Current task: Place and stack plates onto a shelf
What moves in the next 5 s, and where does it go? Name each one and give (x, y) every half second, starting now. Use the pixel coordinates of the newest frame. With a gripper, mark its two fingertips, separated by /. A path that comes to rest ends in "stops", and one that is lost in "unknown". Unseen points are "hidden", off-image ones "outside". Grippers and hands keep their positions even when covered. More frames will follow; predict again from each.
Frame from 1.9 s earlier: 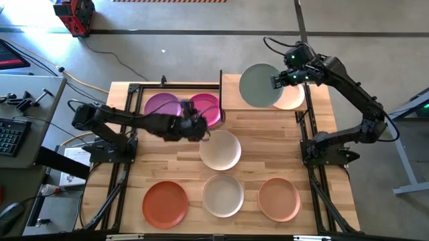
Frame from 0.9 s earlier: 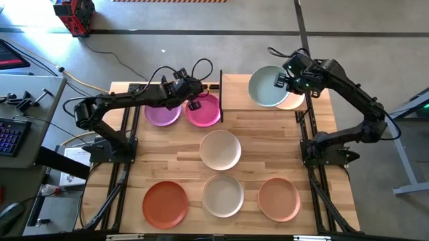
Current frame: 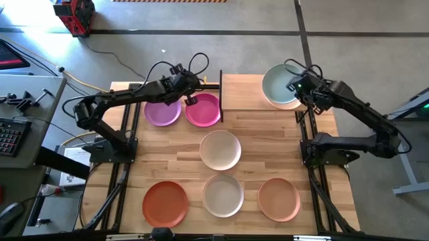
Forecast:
pale green plate: (282, 84) (282, 87) (281, 90) (280, 91) (279, 92) (279, 92) (280, 90) (280, 88) (277, 90) stops
robot's right gripper: (298, 95)/(298, 95) (298, 100)/(298, 100) (299, 99)/(299, 99) (298, 100)/(298, 100) (298, 100)/(298, 100) (298, 101)/(298, 101) (301, 99)/(301, 99) (298, 97)/(298, 97) (295, 97)/(295, 97) (294, 96)/(297, 99) (287, 98)/(292, 100)

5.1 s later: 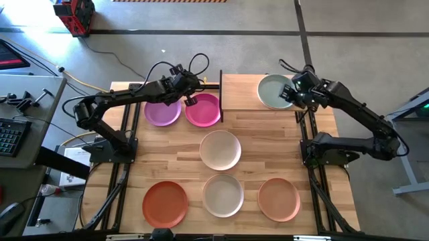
robot's left gripper: (189, 78)/(191, 83) (189, 78)/(191, 83) (189, 78)/(192, 82) (193, 81)/(196, 85) (199, 86)/(202, 90) (210, 123)/(212, 127) (210, 137)/(212, 141) (209, 156)/(212, 160) (212, 171)/(214, 175) (208, 173)/(211, 177) (208, 178)/(211, 182)
robot's right gripper: (284, 99)/(289, 101) (266, 104)/(270, 104) (258, 120)/(259, 118) (265, 136)/(266, 133) (268, 144)/(269, 140) (266, 144)/(270, 141) (266, 142)/(269, 139) (266, 140)/(269, 136) stops

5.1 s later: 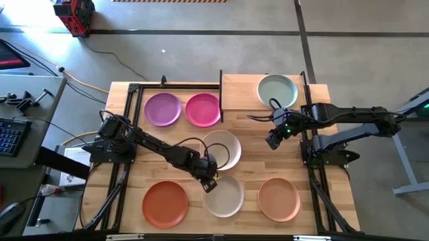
grey-beige plate: (223, 195) (223, 195) (223, 195) (220, 196) (219, 192) (223, 169) (223, 134) (219, 108) (218, 103) stops
robot's left gripper: (208, 177)/(211, 181) (208, 178)/(211, 182) (208, 177)/(210, 181) (209, 178)/(209, 178) (207, 175)/(207, 175) (209, 151)/(209, 151) (206, 120)/(206, 120) (200, 93)/(200, 93) (197, 86)/(197, 86) (199, 87)/(199, 87) (200, 87)/(200, 87)
robot's right gripper: (266, 138)/(269, 135) (266, 138)/(269, 135) (265, 137)/(269, 134) (265, 137)/(269, 134) (263, 137)/(266, 133) (251, 132)/(254, 129) (242, 112)/(244, 107) (246, 94)/(249, 89) (240, 98)/(243, 94) (235, 100)/(239, 96) (236, 97)/(236, 96)

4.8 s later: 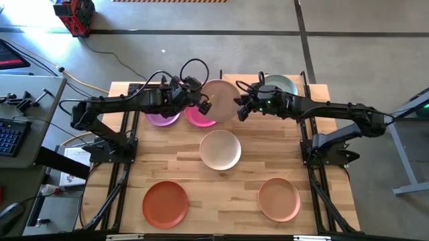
grey-beige plate: (219, 100) (219, 100) (221, 102) (227, 99) (256, 84) (276, 83) (280, 86) (280, 85) (280, 86) (278, 89) (278, 90)
robot's right gripper: (235, 99)/(237, 97) (236, 97)/(236, 97) (237, 99)/(238, 99) (245, 95)/(245, 95) (277, 83)/(277, 83) (294, 92)/(294, 92) (295, 96)/(295, 96) (292, 98)/(292, 98) stops

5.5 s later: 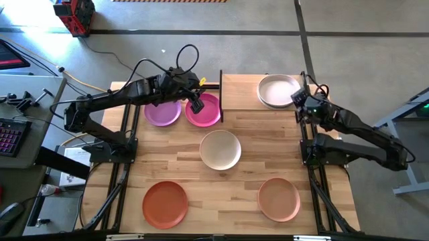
robot's right gripper: (291, 96)/(293, 100) (291, 100)/(293, 104) (286, 101)/(288, 104) (284, 100)/(286, 104) (283, 101)/(286, 105) (273, 89)/(274, 92) (255, 89)/(259, 89) (251, 94)/(256, 94) (249, 100)/(254, 100) (256, 99)/(262, 99) (258, 105)/(264, 103)

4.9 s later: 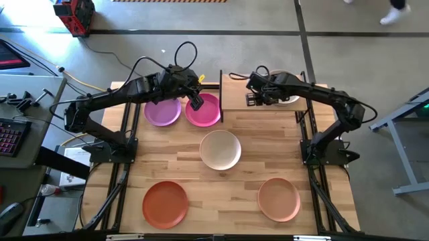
robot's left gripper: (200, 82)/(203, 87) (200, 82)/(203, 87) (195, 90)/(198, 94) (198, 100)/(201, 103) (200, 107)/(204, 111) stops
robot's right gripper: (259, 102)/(265, 101) (254, 120)/(259, 117) (257, 142)/(260, 137) (258, 156)/(259, 150) (263, 167)/(264, 162) (270, 179)/(269, 173) (273, 181)/(272, 176) (275, 180)/(275, 175) (273, 179)/(273, 176) (274, 180)/(274, 179) (272, 181)/(272, 181)

